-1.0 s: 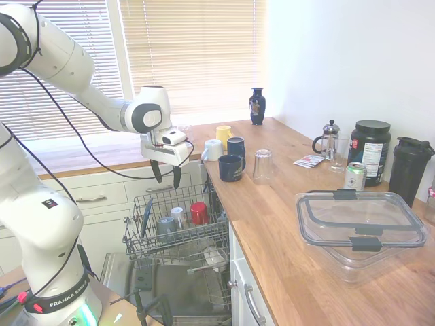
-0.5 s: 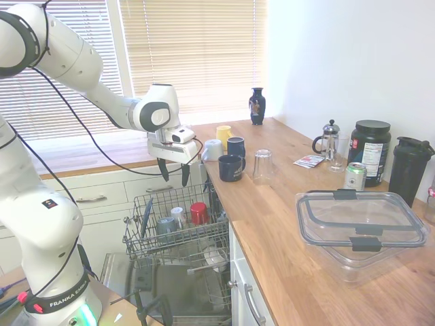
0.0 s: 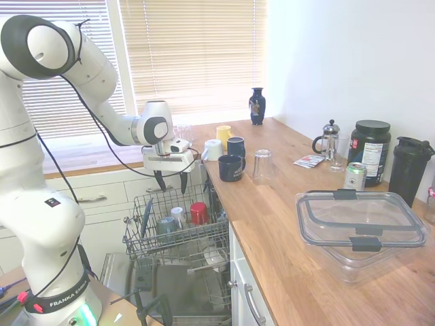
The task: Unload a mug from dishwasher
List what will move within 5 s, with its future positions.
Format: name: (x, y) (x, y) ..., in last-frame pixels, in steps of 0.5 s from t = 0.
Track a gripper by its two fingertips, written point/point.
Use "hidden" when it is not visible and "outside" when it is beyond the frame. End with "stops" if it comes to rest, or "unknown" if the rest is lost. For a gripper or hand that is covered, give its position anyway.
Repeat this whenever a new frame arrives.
red mug: (199, 213) (199, 213) (199, 213) (199, 213) (199, 213) (198, 213) (198, 213) (198, 213) (199, 214) (198, 209) (196, 201)
gripper: (184, 192)/(166, 191) (187, 204)/(170, 206) (195, 209)/(179, 211) (198, 212)/(181, 213) (202, 214)/(186, 215) (204, 220)/(188, 221) (204, 222)/(188, 223) (202, 223)/(190, 224) (200, 224)/(195, 225) (199, 223)/(197, 223) (195, 212)/(193, 212)

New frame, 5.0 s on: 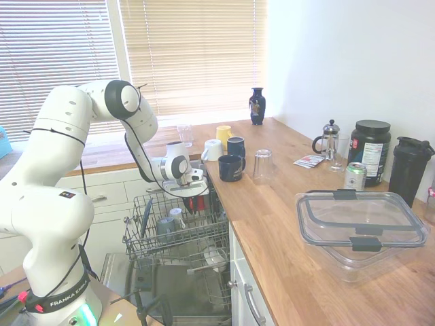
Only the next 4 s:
red mug: (196, 201) (190, 186) (186, 168) (193, 158) (205, 157) (214, 160) (217, 161) stops
gripper: (195, 212)/(193, 212) (188, 200)/(186, 200) (185, 179)/(183, 180) (191, 170)/(189, 170) (203, 169)/(201, 169) (210, 171)/(208, 171) (215, 173)/(213, 173) (217, 172)/(216, 172) (219, 172)/(214, 171)

